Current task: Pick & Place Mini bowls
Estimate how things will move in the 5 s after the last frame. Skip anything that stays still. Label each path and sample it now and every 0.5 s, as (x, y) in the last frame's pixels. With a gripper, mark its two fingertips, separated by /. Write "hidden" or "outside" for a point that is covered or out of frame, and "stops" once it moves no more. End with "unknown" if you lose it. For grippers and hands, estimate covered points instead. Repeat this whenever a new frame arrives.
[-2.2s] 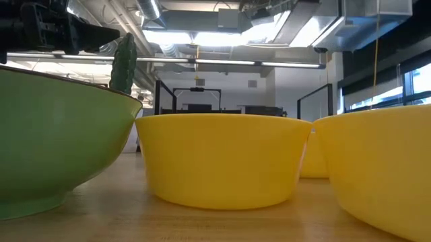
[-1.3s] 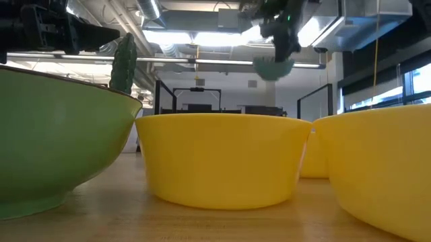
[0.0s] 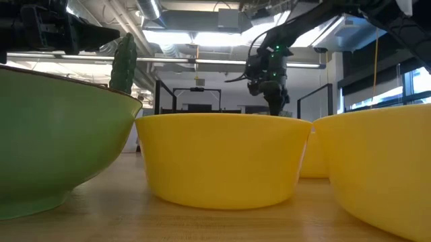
robot's left gripper: (120, 34)/(120, 34) (120, 34)/(120, 34) (120, 34)/(120, 34) (120, 34)/(120, 34) (120, 34)/(120, 34) (120, 34)/(120, 34) (122, 36)/(121, 36) (122, 36)/(122, 36) (122, 37)/(122, 37) outside outside
robot's right gripper: (272, 122)/(272, 122) (277, 128)/(277, 128) (280, 128)/(281, 129) (275, 108)/(277, 109) outside outside outside (351, 4)/(351, 5) (346, 22)/(346, 22) (309, 34)/(309, 35) (282, 70)/(281, 70)

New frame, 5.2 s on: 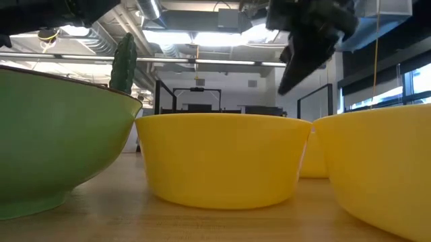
yellow plastic bowl: (318, 155) (318, 155) (318, 155) (318, 155) (318, 155) (321, 103) (326, 39) (347, 5) (365, 19) (319, 26) (253, 35)
robot's right gripper: (280, 92)/(278, 93) (287, 117)/(279, 117) (295, 127)/(286, 127) (297, 143)/(290, 141) (293, 145)/(288, 144) (289, 154)/(289, 154) (271, 56)/(270, 56) outside (337, 27)/(336, 28) (309, 21)/(309, 21) (246, 50)/(246, 50)

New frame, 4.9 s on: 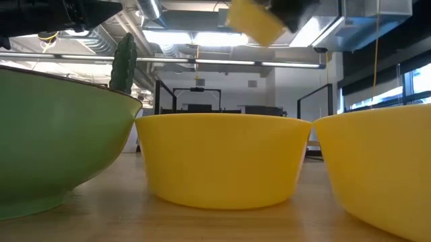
yellow plastic bowl: (255, 20) (243, 93) hidden hidden hidden hidden hidden hidden hidden hidden hidden
robot's left gripper: (123, 7)/(123, 7) (123, 8)/(123, 8) (123, 8)/(123, 8) (123, 8)/(123, 8) (123, 8)/(123, 8) (123, 8)/(123, 8) (123, 8)/(123, 8) (125, 17)/(125, 17) (125, 16)/(125, 16) (124, 11)/(124, 11) (123, 11)/(123, 11)
robot's right gripper: (253, 33)/(253, 33) (240, 101)/(240, 101) (240, 123)/(240, 123) (243, 125)/(243, 125) (243, 126)/(244, 126) (244, 122)/(246, 121) (236, 93)/(238, 93) outside outside outside outside

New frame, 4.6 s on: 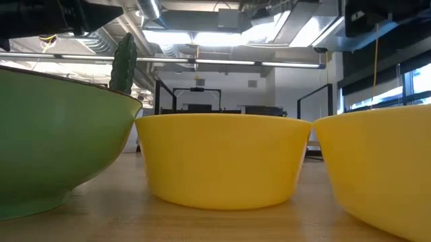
robot's left gripper: (123, 11)/(123, 11) (123, 11)/(123, 11) (124, 12)/(124, 12) (124, 12)/(124, 12) (124, 12)/(124, 12) (124, 12)/(124, 12) (124, 16)/(124, 16) (126, 22)/(126, 22) stops
robot's right gripper: outside outside outside outside outside outside (425, 52)/(413, 56) outside/(406, 81) outside/(424, 131) outside/(428, 157) outside

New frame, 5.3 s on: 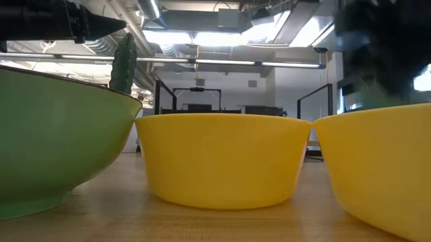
small teal patterned bowl: (381, 102) (340, 39) (315, 1) hidden hidden (268, 100) (274, 108) (277, 117) (278, 122) stops
robot's right gripper: (384, 105)/(382, 105) outside outside (267, 14)/(267, 14) (265, 81)/(266, 81) (276, 100)/(277, 100) (279, 108)/(280, 108) (282, 117)/(283, 117) (282, 120)/(284, 120) (281, 119)/(284, 120) (276, 104)/(279, 105)

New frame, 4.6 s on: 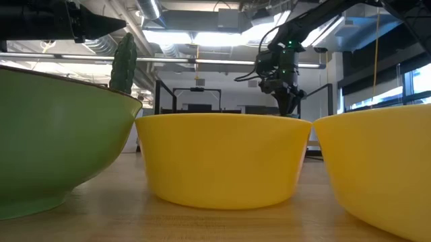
robot's right gripper: (282, 119)/(285, 119) (272, 102)/(275, 103) (270, 99)/(270, 99) (275, 112)/(275, 112) (277, 117)/(277, 117) (291, 105)/(291, 105) (290, 109)/(290, 109) (298, 111)/(298, 111) (293, 114)/(293, 114) (298, 112)/(298, 112) (295, 114)/(295, 114)

